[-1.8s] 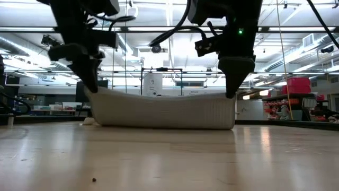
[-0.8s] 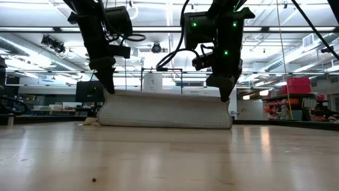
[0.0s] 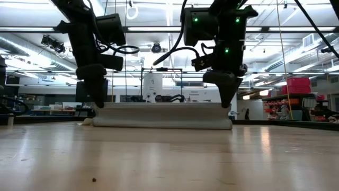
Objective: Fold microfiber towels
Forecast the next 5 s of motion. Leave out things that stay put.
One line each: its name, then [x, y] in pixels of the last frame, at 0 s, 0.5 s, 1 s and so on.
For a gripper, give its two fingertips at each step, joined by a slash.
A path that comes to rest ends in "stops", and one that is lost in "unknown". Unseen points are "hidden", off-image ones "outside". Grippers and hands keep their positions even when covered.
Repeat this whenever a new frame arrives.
robot's left gripper: [100, 108]/[100, 108] [90, 107]/[90, 107] [87, 107]/[87, 107] [99, 108]/[99, 108] [105, 105]/[105, 105] [112, 111]/[112, 111] [116, 108]/[116, 108] [118, 117]/[118, 117] [120, 113]/[121, 114] [124, 102]/[127, 102] [128, 89]/[132, 86]
robot's right gripper: [227, 108]/[227, 108] [243, 110]/[243, 110] [248, 108]/[248, 108] [234, 116]/[234, 116] [226, 117]/[226, 117] [222, 117]/[222, 117] [223, 122]/[223, 122] [224, 123]/[224, 123] [225, 125]/[231, 122] [224, 121]/[231, 118] [209, 95]/[220, 99]

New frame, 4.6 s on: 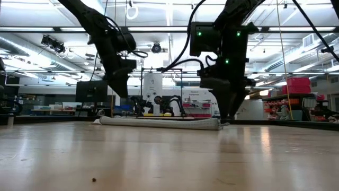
robot's left gripper: [123, 97]/[127, 97] [130, 88]/[134, 84] [130, 88]/[133, 84] [127, 88]/[130, 84] [133, 86]/[136, 80] [141, 81]/[144, 74] [119, 113]/[121, 110] [122, 115]/[122, 115] [120, 130]/[120, 130] stops
robot's right gripper: [223, 119]/[231, 117] [199, 88]/[212, 94] [193, 97]/[208, 105] [216, 104]/[234, 112] [220, 117]/[236, 127] [215, 117]/[230, 128] [211, 113]/[225, 124] [211, 114]/[225, 124] [208, 111]/[222, 122] [220, 120]/[237, 131] [217, 118]/[232, 129]

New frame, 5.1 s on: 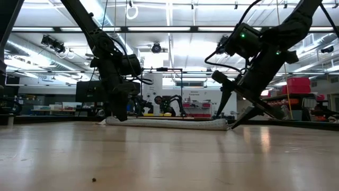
white microfiber towel: [166, 124] [166, 124] [166, 124] [166, 124] [162, 122] [158, 120] [152, 118] [144, 116] [141, 117] [141, 117] [135, 116]
robot's left gripper: [120, 130]/[120, 130] [120, 130]/[120, 130] [120, 130]/[120, 130] [121, 130]/[121, 130] [121, 130]/[121, 130] [121, 130]/[121, 130] [121, 130]/[121, 130] [121, 130]/[121, 130] [124, 119]/[124, 119] [132, 100]/[132, 100] [134, 68]/[134, 68]
robot's right gripper: [216, 118]/[231, 128] [213, 119]/[228, 130] [210, 121]/[225, 132] [216, 126]/[222, 130] [206, 117]/[206, 117] [192, 101]/[192, 102] [170, 97]/[170, 97] [139, 91]/[139, 91] [142, 95]/[142, 95] [143, 92]/[143, 93] [138, 88]/[139, 88]

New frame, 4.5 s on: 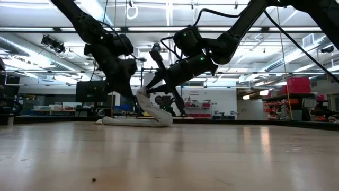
white microfiber towel: [141, 117] [135, 116] [130, 116] [127, 117] [126, 118] [126, 118] stops
robot's left gripper: [132, 100]/[132, 100] [134, 68]/[134, 68] [131, 57]/[131, 57] [127, 51]/[127, 51] [126, 48]/[126, 48] [126, 48]/[126, 48] [125, 48]/[125, 48] [123, 51]/[123, 51] [108, 81]/[108, 81] [105, 104]/[105, 104] [103, 123]/[103, 123]
robot's right gripper: [143, 92]/[143, 93] [138, 88]/[139, 88] [117, 90]/[117, 90] [119, 102]/[119, 102] [124, 110]/[124, 110] [118, 99]/[125, 110] [119, 94]/[126, 104] [139, 98]/[149, 105] [147, 104]/[159, 110] [147, 113]/[159, 120] [147, 110]/[158, 118]

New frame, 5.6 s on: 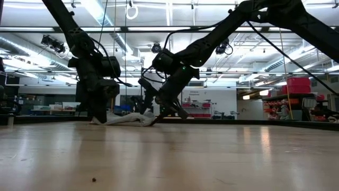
white microfiber towel: [124, 119] [122, 119] [123, 116] [122, 112] [123, 114] stops
robot's left gripper: [105, 123]/[105, 123] [105, 123]/[105, 123] [105, 123]/[105, 123] [105, 123]/[105, 123] [116, 109]/[116, 109] [126, 109]/[126, 109] [133, 110]/[133, 110] [137, 108]/[137, 108] [133, 89]/[133, 89] [130, 87]/[130, 87] [104, 86]/[105, 86]
robot's right gripper: [139, 118]/[150, 127] [144, 125]/[145, 125] [143, 109]/[144, 110] [134, 96]/[134, 97] [141, 106]/[141, 107] [141, 106]/[142, 107] [135, 99]/[136, 99] [137, 99]/[137, 99] [141, 105]/[142, 106] stops

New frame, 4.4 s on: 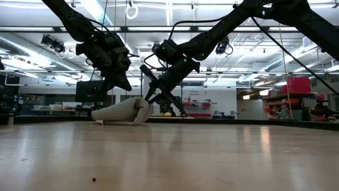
white microfiber towel: [125, 112] [125, 113] [125, 113] [125, 114] [125, 114] [128, 113] [132, 112] [132, 114] [136, 116] [145, 117] [148, 119]
robot's left gripper: [131, 89]/[131, 89] [112, 78]/[112, 78] [99, 108]/[102, 107] [101, 113]/[101, 113] [99, 120]/[100, 124] [105, 113]/[106, 113] [117, 99]/[117, 99] [113, 124]/[113, 124] [116, 116]/[118, 117] [118, 89]/[120, 88] [113, 89]/[115, 88]
robot's right gripper: [142, 106]/[142, 106] [142, 106]/[142, 107] [142, 106]/[142, 107] [142, 107]/[142, 107] [142, 107]/[142, 107] [141, 107]/[142, 107] [141, 106]/[142, 107] [141, 106]/[142, 107] [155, 119]/[156, 119] [168, 108]/[170, 109] [164, 95]/[175, 102]

